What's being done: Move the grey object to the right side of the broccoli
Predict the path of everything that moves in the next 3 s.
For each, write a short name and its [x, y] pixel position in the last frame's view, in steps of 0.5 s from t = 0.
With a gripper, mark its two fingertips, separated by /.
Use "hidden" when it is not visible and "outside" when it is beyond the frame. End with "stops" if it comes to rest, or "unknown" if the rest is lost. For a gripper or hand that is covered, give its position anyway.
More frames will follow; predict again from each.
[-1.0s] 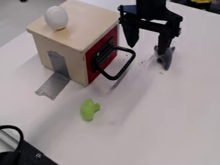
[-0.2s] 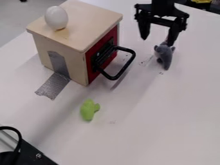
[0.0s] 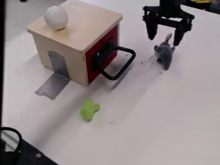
grey plush toy: [165, 54] [164, 54] [164, 50] [168, 40] [156, 82] [147, 117] [148, 120]
black robot gripper: [151, 40]/[176, 46] [152, 54]/[175, 60] [152, 55]/[173, 60] [157, 46]/[175, 50] [143, 87]/[163, 92] [132, 117]/[155, 128] [128, 107]/[157, 126]

